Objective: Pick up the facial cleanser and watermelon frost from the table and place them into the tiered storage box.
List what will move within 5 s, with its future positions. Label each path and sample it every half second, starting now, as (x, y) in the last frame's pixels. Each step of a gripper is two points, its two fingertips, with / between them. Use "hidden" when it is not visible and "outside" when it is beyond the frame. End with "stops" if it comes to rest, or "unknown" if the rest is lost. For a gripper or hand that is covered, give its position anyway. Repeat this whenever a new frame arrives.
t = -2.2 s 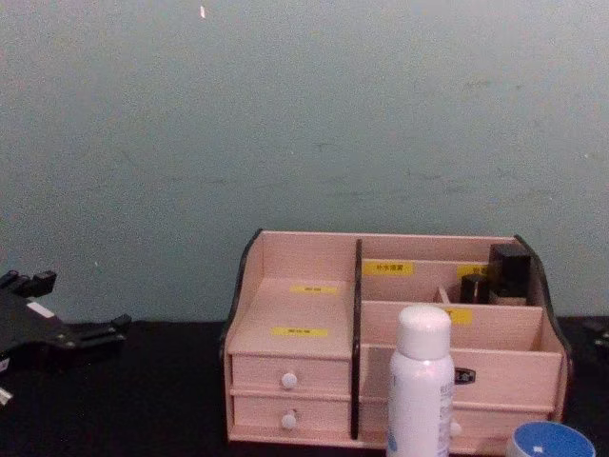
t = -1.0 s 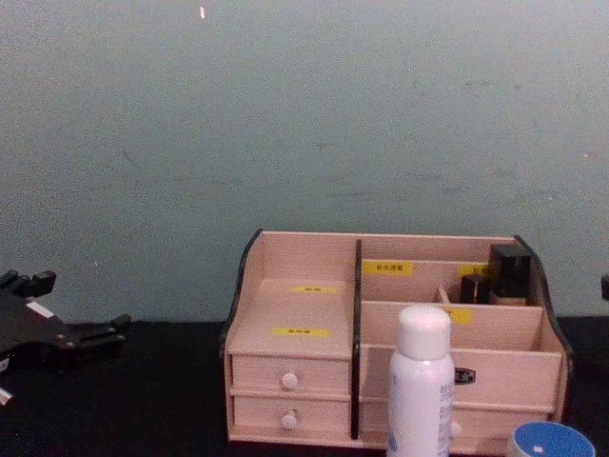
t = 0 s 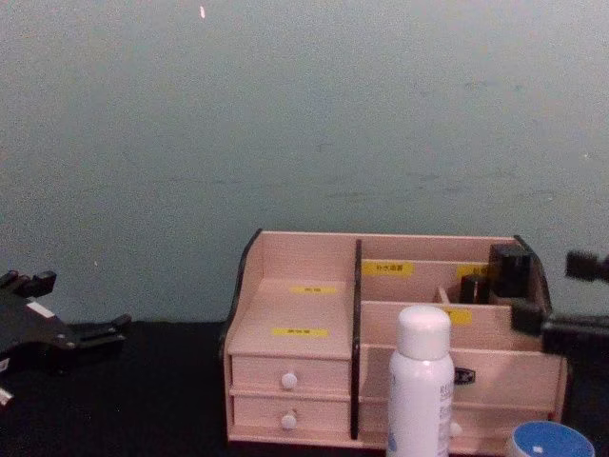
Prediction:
white spray bottle: (421, 402) (421, 402) (421, 402) (421, 402) (421, 402) (420, 402) (420, 402) (419, 386) (419, 359) (413, 253) (412, 201)
robot's right gripper: (517, 315)/(571, 265) (470, 387)/(517, 332) (437, 404)/(486, 351) (403, 406)/(452, 356) (385, 417)/(434, 367) (385, 417)/(434, 368) (390, 409)/(427, 373) (394, 404)/(423, 375) (393, 373)/(421, 344) (387, 232)/(418, 213) (388, 193)/(422, 176)

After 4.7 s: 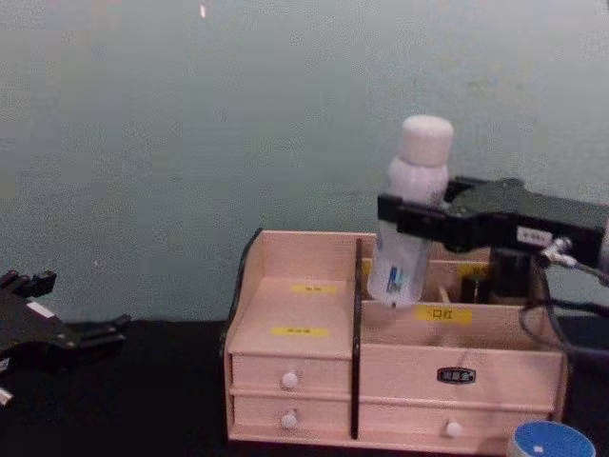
white spray bottle: (411, 211) (414, 203) (419, 228) (416, 259) (416, 271) (417, 274) stops
robot's right gripper: (387, 204)/(419, 186) (391, 197)/(425, 180) (396, 224)/(429, 208) (394, 255)/(427, 239) (395, 268)/(427, 251) (395, 267)/(427, 251) (389, 270)/(433, 248) (384, 273)/(439, 245) (400, 234)/(457, 209) (449, 233)/(506, 204) (524, 304)/(572, 265)

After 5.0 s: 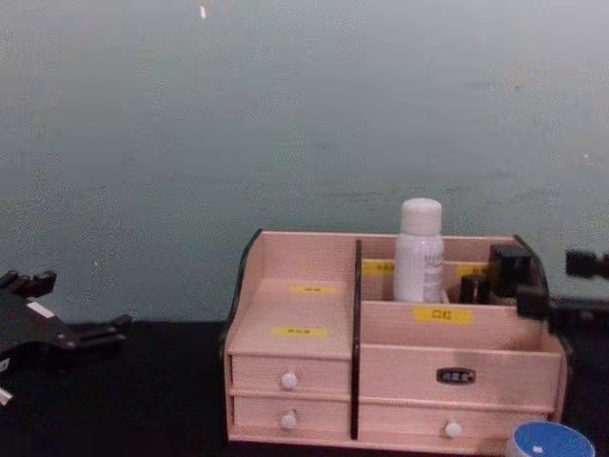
clear jar with blue lid: (549, 451) (549, 451) (549, 451) (549, 451) (549, 451) (549, 451) (549, 451) (549, 451) (549, 451) (545, 449) (513, 424)
robot's right gripper: (524, 304)/(572, 265) (546, 404)/(592, 358) (539, 443)/(585, 397) (533, 455)/(579, 409) outside/(578, 422) outside/(574, 431) outside/(572, 433) outside/(573, 432) outside/(564, 437) outside/(563, 438) (508, 430)/(536, 395)

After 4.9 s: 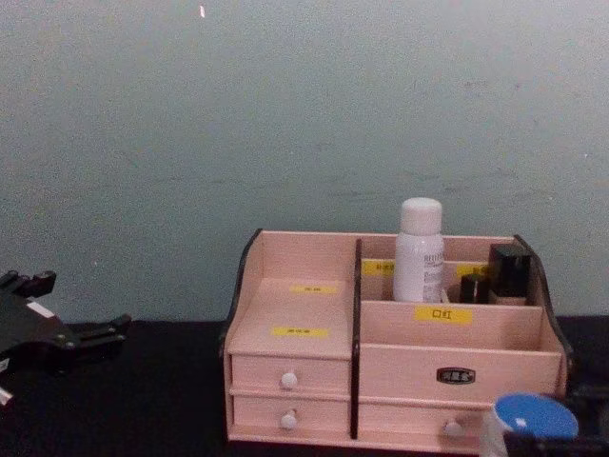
clear jar with blue lid: (527, 440) (454, 359) (388, 302) (326, 261) (313, 259) (306, 277) (301, 286) (301, 288) (300, 291) stops
robot's right gripper: (515, 445)/(543, 409) (445, 352)/(473, 319) (360, 276)/(392, 247) (309, 249)/(343, 226) (295, 248)/(332, 228) (289, 265)/(325, 246) (285, 275)/(320, 257) (285, 275)/(321, 258) (279, 278)/(327, 254) (281, 264)/(332, 236) (338, 269)/(381, 229)

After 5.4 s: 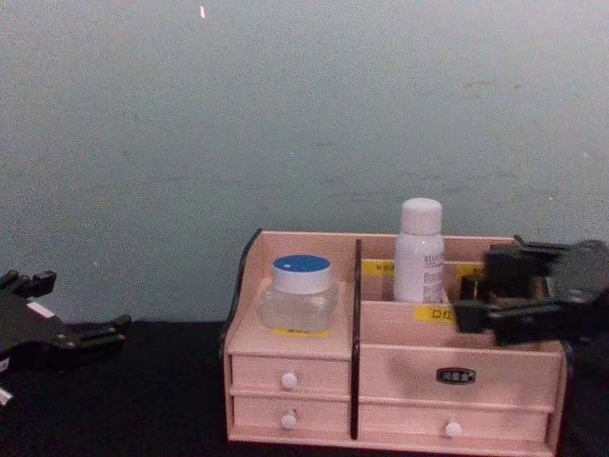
robot's right gripper: (459, 316)/(490, 265) (592, 261)/outside outside outside stops

